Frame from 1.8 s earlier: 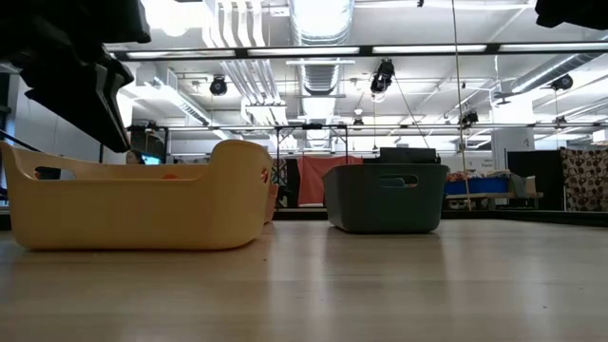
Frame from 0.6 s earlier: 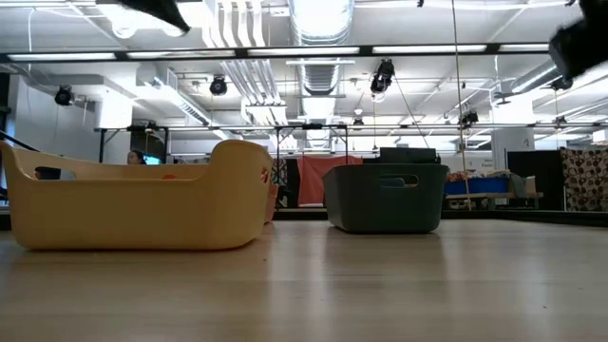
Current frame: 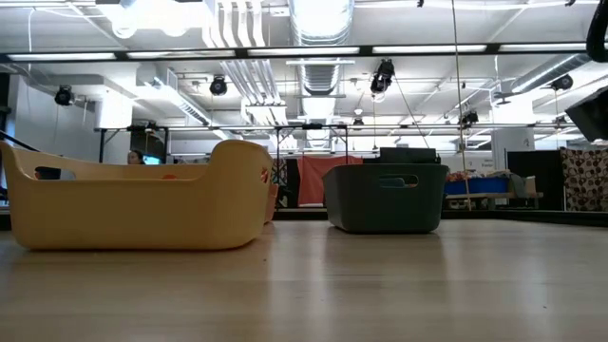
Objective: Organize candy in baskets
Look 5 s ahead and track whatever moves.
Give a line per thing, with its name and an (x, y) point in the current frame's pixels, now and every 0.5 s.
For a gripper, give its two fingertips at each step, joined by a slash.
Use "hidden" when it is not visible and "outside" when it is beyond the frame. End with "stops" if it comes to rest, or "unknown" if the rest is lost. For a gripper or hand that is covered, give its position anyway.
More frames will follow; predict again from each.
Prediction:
silver and blue wrapped candy bar: hidden hidden hidden hidden hidden hidden (561, 252) (546, 249) stops
robot's left gripper: outside outside outside outside outside outside outside (398, 40)/(398, 40) (455, 138)/(455, 138) (488, 193)/(488, 193) (492, 212)/(492, 212)
robot's right gripper: outside outside outside outside outside outside (548, 212)/(548, 212) outside outside outside outside/(599, 212)

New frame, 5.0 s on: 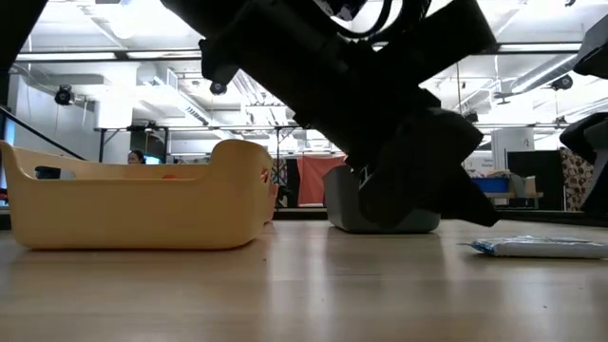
silver and blue wrapped candy bar: (542, 248) (541, 248) (539, 248) (535, 248) (532, 247) (528, 244) (478, 203) (400, 138) (370, 129) (372, 157) hidden
robot's left gripper: (492, 212)/(492, 212) (477, 233)/(477, 233) (472, 238)/(472, 238) (471, 239)/(471, 239) (470, 240)/(470, 240) (482, 208)/(482, 208) (483, 125)/(483, 125) outside outside outside outside
robot's right gripper: outside/(599, 212) outside/(571, 240) outside/(559, 256) (595, 268)/(555, 254) (573, 260)/(562, 256) (572, 252)/(567, 251) (565, 216)/(561, 216) (475, 148)/(475, 148) (345, 100)/(345, 100) (377, 149)/(377, 149) (377, 163)/(378, 162)

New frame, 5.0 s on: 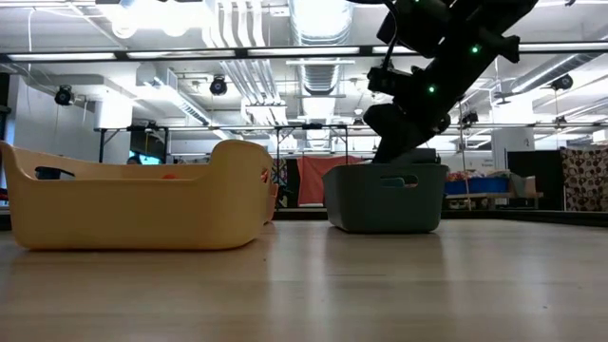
robot's left gripper: outside outside (156, 5)/(156, 5) (149, 13)/(149, 13) (138, 33)/(138, 33) (132, 49)/(132, 49) (138, 39)/(138, 39) (139, 43)/(139, 43) (141, 46)/(141, 46) stops
robot's right gripper: (377, 163)/(378, 162) (377, 155)/(383, 152) (393, 87)/(393, 93) (412, 54)/(408, 63) (448, 49)/(441, 59) (486, 46)/(474, 57) (495, 64)/(483, 72) (500, 49)/(487, 55) (499, 56)/(486, 65) stops

